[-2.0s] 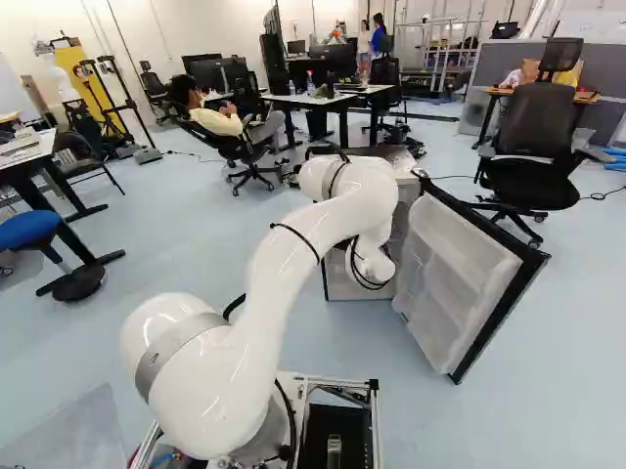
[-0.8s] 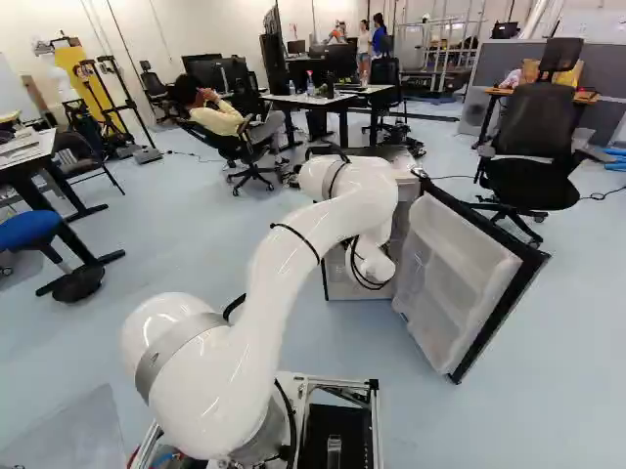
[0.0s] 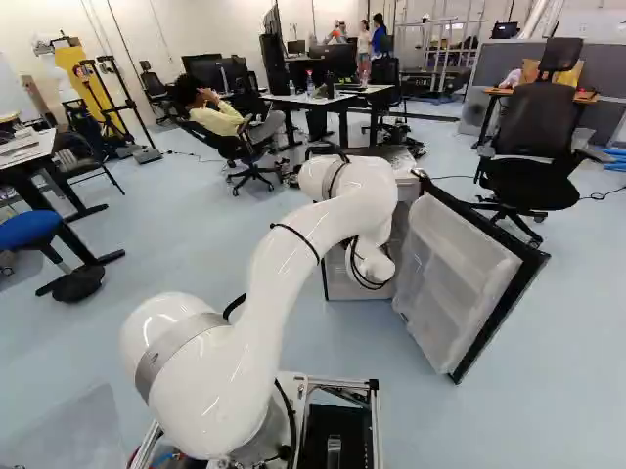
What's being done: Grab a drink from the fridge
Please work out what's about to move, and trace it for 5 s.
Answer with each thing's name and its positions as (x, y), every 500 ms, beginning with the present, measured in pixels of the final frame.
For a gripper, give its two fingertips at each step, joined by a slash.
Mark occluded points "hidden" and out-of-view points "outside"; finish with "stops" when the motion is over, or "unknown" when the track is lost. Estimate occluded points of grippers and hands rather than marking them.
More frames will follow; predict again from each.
robot gripper: (341, 226)/(378, 226) (340, 224)/(376, 224) (340, 222)/(374, 222) (339, 221)/(374, 221) (340, 221)/(374, 221) (341, 221)/(374, 221) (343, 221)/(372, 221) (348, 221)/(368, 221) stops

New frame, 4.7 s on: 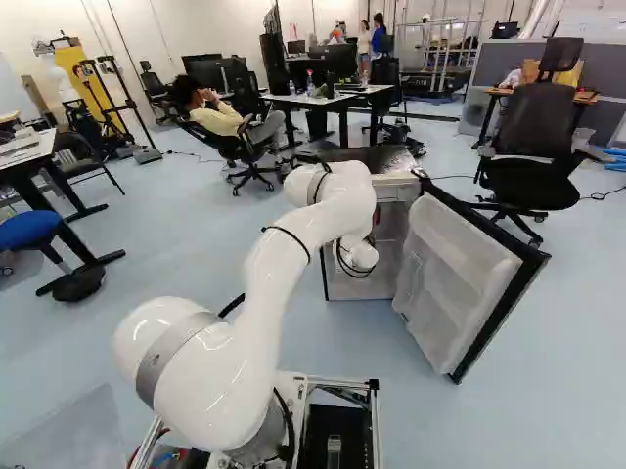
red soda can: hidden hidden hidden hidden hidden hidden hidden (362, 215) (362, 211) (363, 206) (363, 199)
robot gripper: (352, 221)/(365, 221) (352, 221)/(364, 221) (351, 222)/(364, 222) (350, 223)/(364, 223) (352, 223)/(365, 223) (353, 222)/(367, 222) (355, 219)/(368, 219) (355, 216)/(369, 216) (355, 211)/(370, 211) (356, 206)/(371, 206) (356, 199)/(371, 199)

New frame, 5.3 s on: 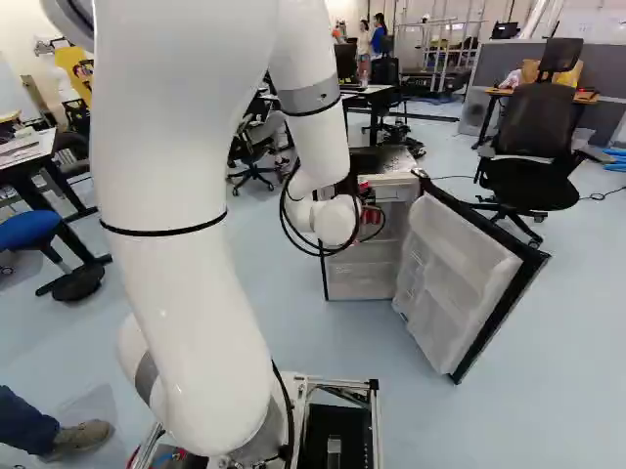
red soda can: (363, 194) (362, 185) (362, 176) (363, 169) (361, 164) stops
robot gripper: (355, 194)/(371, 194) (354, 185)/(370, 185) (354, 176)/(370, 176) (355, 169)/(370, 169) (353, 164)/(368, 164) (351, 162)/(366, 162) (349, 159)/(365, 159) (348, 158)/(364, 158) (345, 158)/(367, 158) (341, 158)/(371, 158) (336, 159)/(375, 160)

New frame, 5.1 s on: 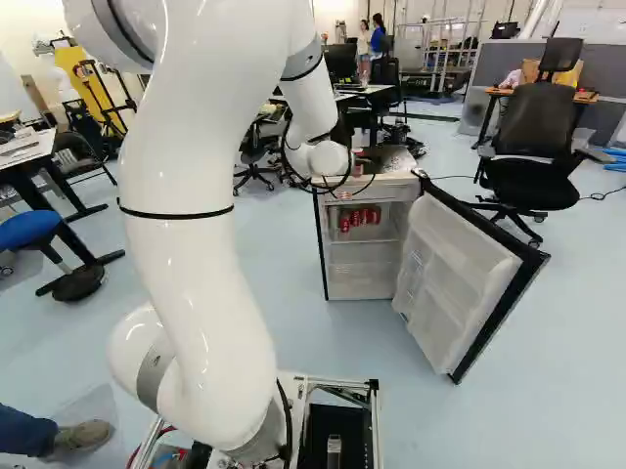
robot gripper: (335, 159)/(376, 160) (339, 161)/(383, 162) (356, 155)/(402, 163) (378, 153)/(424, 175) (394, 154)/(437, 183) (407, 159)/(447, 188) (413, 162)/(454, 192) (420, 166)/(460, 196) (434, 169)/(472, 200) (448, 171)/(487, 203) (461, 174)/(500, 208)

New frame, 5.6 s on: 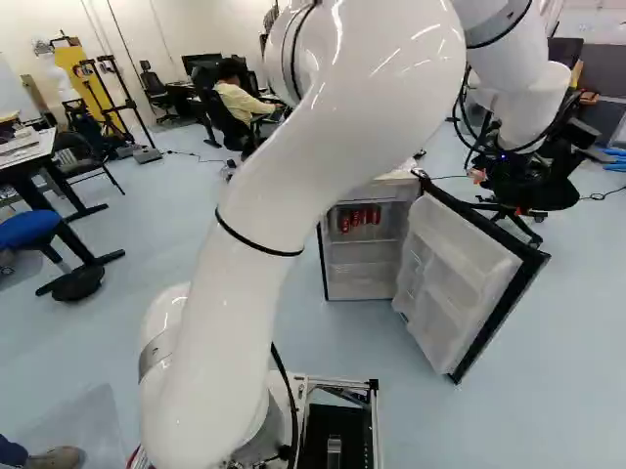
black mini fridge door with white lining: (462, 278) (462, 278) (462, 278) (462, 278) (462, 278) (460, 278) (454, 279) (442, 281) (429, 282) (415, 282) (401, 282)
robot gripper: (477, 177)/(515, 214) (480, 186)/(517, 224) (482, 194)/(518, 234) (482, 198)/(518, 239) (480, 198)/(517, 240) (475, 198)/(512, 241) (468, 199)/(505, 243) (458, 201)/(494, 245) (449, 203)/(484, 246) (440, 205)/(474, 248) (430, 207)/(463, 249)

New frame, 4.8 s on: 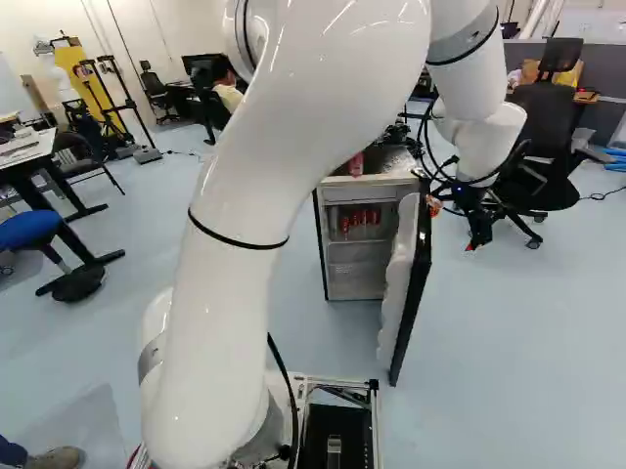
black mini fridge door with white lining: (407, 282) (393, 280) (385, 277) (381, 273) (379, 270) (377, 267) (375, 264) stops
robot gripper: (434, 206)/(468, 248) (423, 209)/(456, 250) (411, 212)/(443, 249) (397, 214)/(429, 248) (384, 215)/(417, 246) (383, 219)/(416, 250) (383, 224)/(419, 252) (378, 229)/(418, 250) (371, 230)/(417, 241) (370, 231)/(417, 232) (371, 232)/(418, 224)

